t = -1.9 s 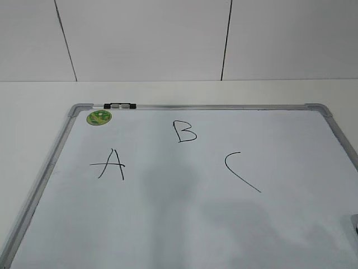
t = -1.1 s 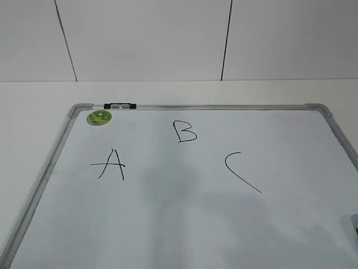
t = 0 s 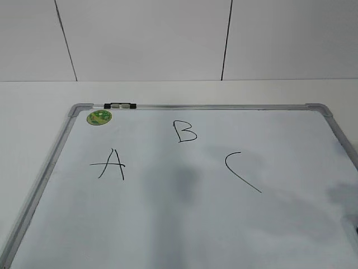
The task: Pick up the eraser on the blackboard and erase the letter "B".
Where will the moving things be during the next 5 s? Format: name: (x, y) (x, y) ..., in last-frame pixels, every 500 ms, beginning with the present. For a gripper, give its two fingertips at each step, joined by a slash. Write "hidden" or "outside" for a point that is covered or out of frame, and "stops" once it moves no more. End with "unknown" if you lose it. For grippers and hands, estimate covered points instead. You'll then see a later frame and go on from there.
left gripper: outside outside outside (19, 156)/(34, 156) (30, 163)/(44, 163) (35, 166)/(48, 166) (39, 171)/(48, 170) stops

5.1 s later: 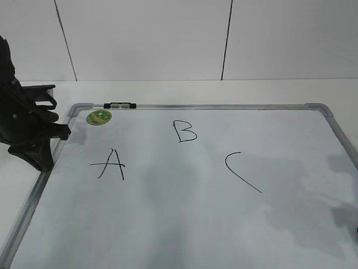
white eraser: (357, 229) (357, 229) (357, 229) hidden hidden hidden hidden (277, 132) (229, 125) (193, 127) (186, 129)
right gripper: outside outside outside outside outside outside outside (256, 133)/(298, 128) (211, 127)/(247, 121) (177, 129)/(208, 122) (170, 134)/(201, 122)

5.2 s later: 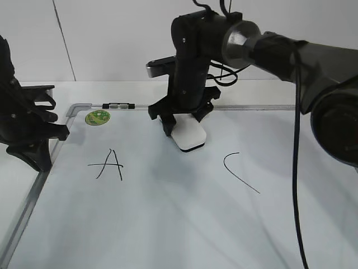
white eraser: (183, 130) (175, 132) (189, 124) (180, 130) (172, 136) (169, 140) (171, 141) (174, 143) (185, 140) (208, 130) (201, 133)
right gripper: (168, 135)/(199, 122) (158, 137)/(189, 123) (172, 128)/(204, 118) (164, 135)/(195, 122) (155, 141)/(187, 127) (151, 146)/(183, 130) (154, 147)/(186, 132) (157, 148)/(189, 133) (168, 145)/(200, 130) (191, 134)/(223, 123) (184, 137)/(217, 126)

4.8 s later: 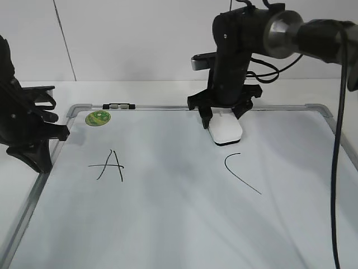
white eraser: (222, 124) (171, 146) (199, 133) (207, 130) (225, 101) (288, 109) (342, 148) (342, 147) (342, 147) (340, 149) (337, 152)
right gripper: (205, 128)/(237, 119) (153, 150)/(186, 137) (182, 136)/(214, 127) (190, 133)/(222, 124) (206, 104)/(242, 94) (265, 113)/(306, 104) (319, 151)/(357, 147) (320, 151)/(357, 147) (321, 151)/(357, 148) (320, 154)/(357, 150) (318, 156)/(357, 152)

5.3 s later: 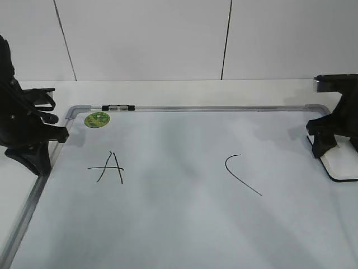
left gripper: (39, 175)/(46, 175) (38, 176)/(46, 176) (38, 176)/(45, 176) (37, 177)/(45, 177) (34, 176)/(46, 176) (19, 156)/(38, 156) outside outside outside outside outside
right gripper: (317, 157)/(357, 154) (317, 158)/(357, 154) (317, 157)/(357, 155) (319, 138)/(357, 138) (324, 105)/(357, 104) (345, 69)/(357, 69) outside outside outside outside outside

